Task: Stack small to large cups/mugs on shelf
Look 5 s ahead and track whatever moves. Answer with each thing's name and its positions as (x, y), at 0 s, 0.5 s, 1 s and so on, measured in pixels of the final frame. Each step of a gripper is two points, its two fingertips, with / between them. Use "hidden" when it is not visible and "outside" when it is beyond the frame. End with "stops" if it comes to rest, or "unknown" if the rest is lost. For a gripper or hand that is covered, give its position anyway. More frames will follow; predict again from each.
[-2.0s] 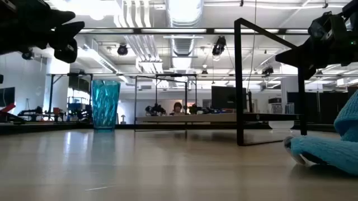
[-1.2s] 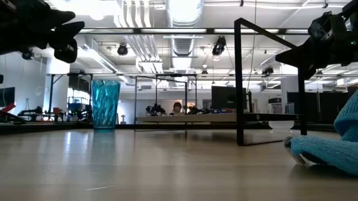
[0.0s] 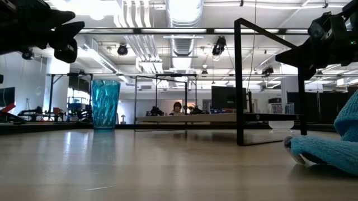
robot's left gripper: (81, 27)/(74, 19) (81, 26)/(74, 19) (78, 7)/outside outside outside outside outside (87, 4)/outside (87, 4)/outside (87, 3)/outside outside
robot's right gripper: (276, 58)/(276, 58) (276, 57)/(276, 57) (276, 34)/(276, 34) outside outside (286, 34)/(287, 37) (284, 70)/(286, 71) (271, 83)/(274, 83) (273, 101)/(275, 101) (273, 105)/(275, 105) (275, 109)/(277, 108)

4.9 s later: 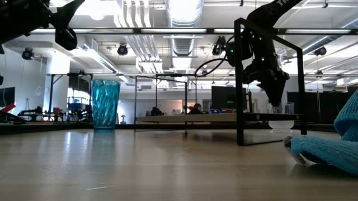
clear glass mug: (281, 117) (281, 117) (257, 99) (223, 79) (202, 81) (186, 89) (180, 93) (179, 95) (177, 96) (177, 99) (176, 101)
robot's right gripper: (275, 108)/(277, 107) (275, 113)/(276, 113) (255, 99)/(255, 99) (219, 69)/(219, 69) (197, 71)/(197, 71) (184, 80)/(184, 80) (178, 85)/(178, 85) (178, 88)/(178, 88) (175, 88)/(175, 88) (175, 88)/(176, 89) (168, 87)/(170, 88)

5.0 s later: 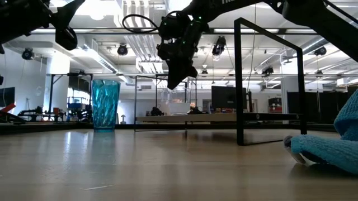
robot's left gripper: outside outside outside outside outside outside outside outside (90, 18)/(85, 8) (84, 4)/outside (47, 8)/outside
robot's right gripper: (168, 87)/(170, 88) (160, 91)/(162, 92) (161, 86)/(163, 87) (173, 87)/(173, 87) (174, 89)/(174, 89) (173, 92)/(173, 92) (173, 94)/(173, 94) (168, 72)/(168, 72) (186, 52)/(187, 53) (190, 36)/(190, 41) (198, 34)/(198, 37)

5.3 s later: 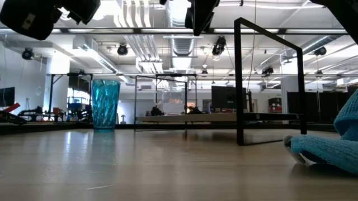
light blue mug: hidden hidden hidden hidden hidden hidden hidden (1, 103) (28, 102) (84, 87) (131, 75)
robot's left gripper: (48, 12)/outside (0, 18)/(1, 5) outside outside outside outside outside outside (3, 77)/(3, 77) (82, 62)/(82, 62) (123, 63)/(123, 63)
robot's right gripper: (199, 31)/(198, 35) (199, 30)/(198, 34) (199, 30)/(198, 33) (199, 30)/(199, 33) (200, 27)/(200, 31) (201, 27)/(200, 30) (200, 27)/(200, 30) (200, 27)/(199, 30) (199, 27)/(198, 30) (203, 17)/(203, 20) outside

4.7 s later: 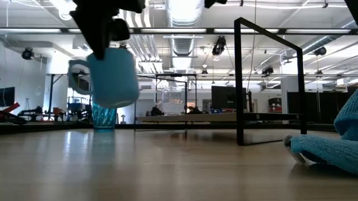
light blue mug: (109, 78) (146, 73) (178, 79) (185, 82) (190, 86) (193, 89) (193, 90) (192, 90) (192, 90) (195, 90) (197, 90)
robot's left gripper: (105, 60)/(105, 60) (138, 61)/(138, 61) (172, 68)/(172, 68) (181, 70)/(181, 70) (188, 72)/(188, 72) (189, 79)/(189, 79) (189, 79)/(189, 79) (189, 79)/(189, 79) (189, 79)/(189, 79) (190, 78)/(190, 78) (194, 78)/(194, 78)
robot's right gripper: (208, 5)/(208, 7) outside/(212, 0) (212, 13)/(212, 15) (213, 13)/(214, 14) outside/(225, 1) (227, 2)/(227, 4) (240, 25)/(240, 27) (234, 36)/(235, 38) (234, 35)/(235, 38) (223, 64)/(224, 67) (214, 72)/(216, 74)

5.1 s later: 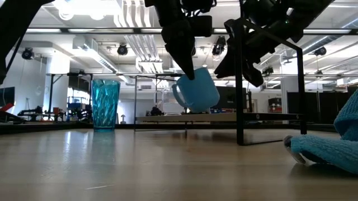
robot's left gripper: (194, 78)/(194, 78) (195, 78)/(195, 78) (196, 78)/(196, 78) (200, 76)/(200, 76) (200, 76)/(200, 75) (196, 62)/(196, 62) (181, 66)/(182, 66) (175, 84)/(175, 84) (177, 86)/(177, 86) (178, 84)/(179, 84) (158, 44)/(159, 44)
robot's right gripper: (215, 74)/(216, 76) (215, 82)/(217, 84) (215, 83)/(217, 85) (216, 80)/(217, 83) (217, 64)/(218, 67) (217, 65)/(218, 67) (219, 67)/(220, 70) (219, 68)/(221, 70) (220, 68)/(221, 71) (220, 68)/(221, 71) (221, 64)/(222, 67)

